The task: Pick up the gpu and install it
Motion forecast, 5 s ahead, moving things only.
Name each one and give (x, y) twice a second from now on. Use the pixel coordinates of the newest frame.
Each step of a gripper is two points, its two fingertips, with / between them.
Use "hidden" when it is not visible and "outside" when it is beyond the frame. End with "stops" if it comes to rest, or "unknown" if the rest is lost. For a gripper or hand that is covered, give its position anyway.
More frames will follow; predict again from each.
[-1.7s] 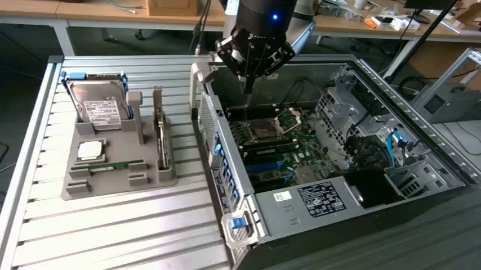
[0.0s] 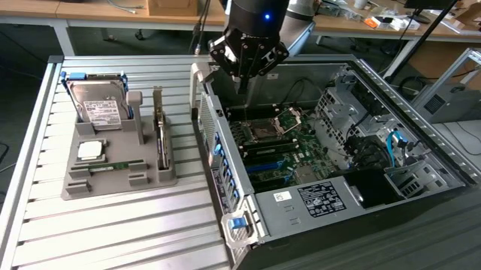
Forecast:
gripper: (240, 90)/(240, 90) (238, 90)/(238, 90) (237, 90)/(236, 90) (235, 90)/(235, 90) (234, 90)/(233, 90) (233, 90)/(232, 90) (232, 90)/(231, 90) (230, 90)/(230, 90) stops

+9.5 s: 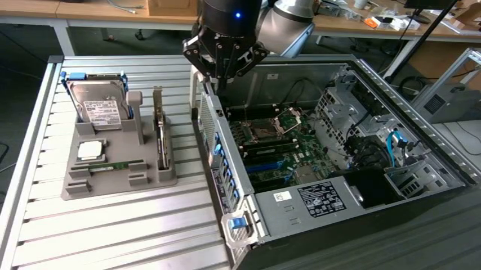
gripper: (219, 91)/(219, 91) (219, 91)/(219, 91) (218, 91)/(218, 91) (217, 91)/(217, 91) (216, 91)/(216, 91) (215, 91)/(214, 91) (213, 91)/(213, 91) (212, 91)/(212, 91) stops

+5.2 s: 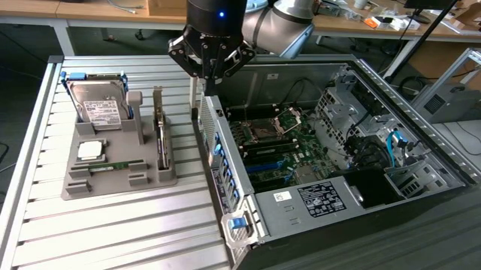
gripper: (208, 91)/(208, 91) (207, 91)/(207, 91) (207, 91)/(206, 91) (205, 92)/(205, 92) (204, 92)/(204, 92) (202, 92)/(202, 92) (201, 92)/(200, 92) (199, 92)/(199, 92) stops

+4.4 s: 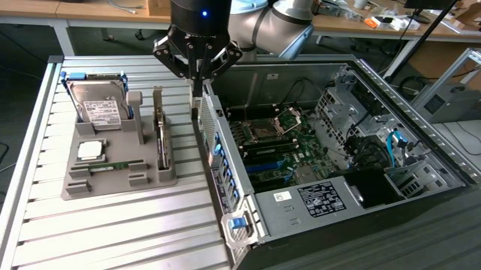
gripper: (197, 92)/(196, 92) (196, 92)/(196, 92) (196, 92)/(195, 92) (195, 92)/(194, 92) (193, 92)/(192, 92) (192, 92)/(192, 92) (191, 92)/(191, 92) (189, 92)/(189, 93) (187, 93)/(187, 93) (184, 93)/(184, 93) (182, 93)/(182, 93)

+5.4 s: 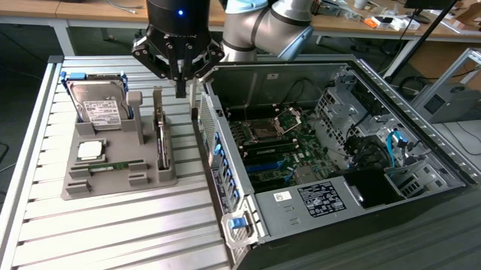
gripper: (180, 93)/(180, 93) (177, 93)/(176, 93) (174, 93)/(174, 93) (171, 94)/(171, 94) (167, 94)/(167, 94) (164, 94)/(164, 94) (163, 94)/(163, 94) (163, 94)/(163, 94) (163, 94)/(163, 94) (163, 94)/(163, 94) (171, 94)/(155, 94)

